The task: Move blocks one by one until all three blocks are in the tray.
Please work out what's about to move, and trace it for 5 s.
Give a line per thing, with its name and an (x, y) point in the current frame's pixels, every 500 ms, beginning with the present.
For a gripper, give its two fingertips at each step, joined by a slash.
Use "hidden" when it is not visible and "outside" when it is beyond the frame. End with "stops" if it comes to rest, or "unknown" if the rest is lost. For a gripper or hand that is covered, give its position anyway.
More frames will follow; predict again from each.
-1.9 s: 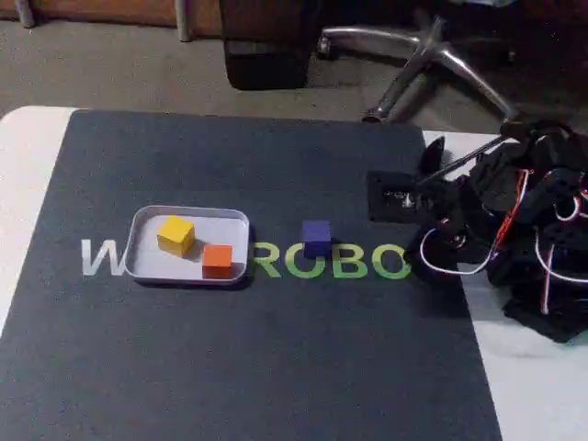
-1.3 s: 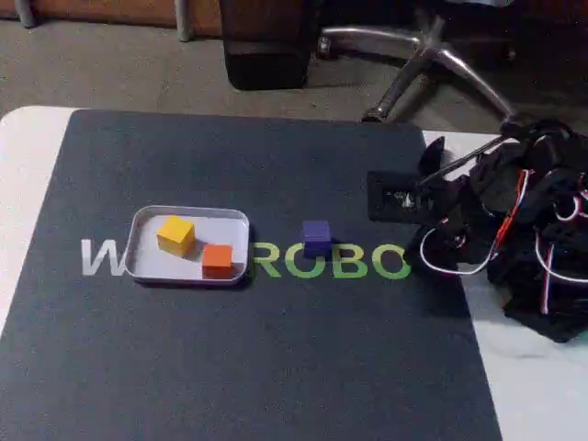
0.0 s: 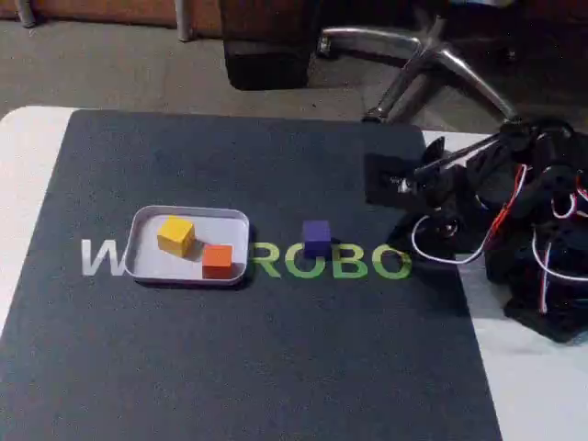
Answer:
purple block: (317, 238) (317, 238) (317, 238) (317, 238) (317, 238) (317, 238) (314, 237) (310, 235) (306, 233) (249, 221) (230, 222)
gripper: (387, 247)/(388, 249) (401, 234)/(403, 240) (388, 229)/(389, 235) (340, 237)/(336, 255) (330, 223)/(323, 251) (311, 223)/(303, 250) (311, 219)/(304, 246) (315, 228)/(310, 255) (309, 228)/(304, 245) (247, 212)/(232, 228) (234, 219)/(220, 232)

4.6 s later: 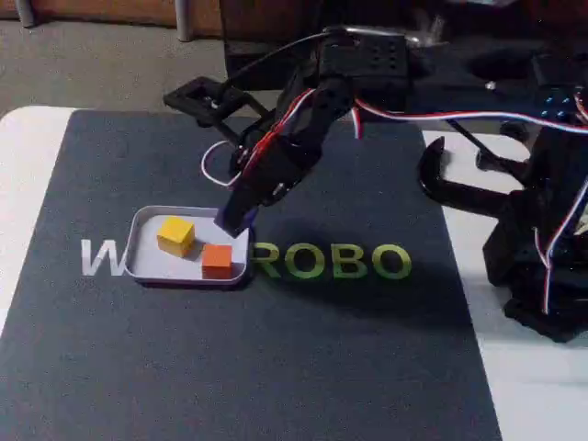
purple block: (235, 218) (228, 222) (219, 224) (209, 232) (205, 235) stops
gripper: (241, 212)/(227, 225) (230, 218)/(215, 231) (227, 217)/(210, 230) (227, 216)/(201, 238) (246, 220)/(219, 251) (279, 200)/(268, 235) (333, 203)/(334, 225) (353, 217)/(356, 231) (372, 228)/(372, 229) (395, 255)/(395, 256) (408, 285)/(408, 286)

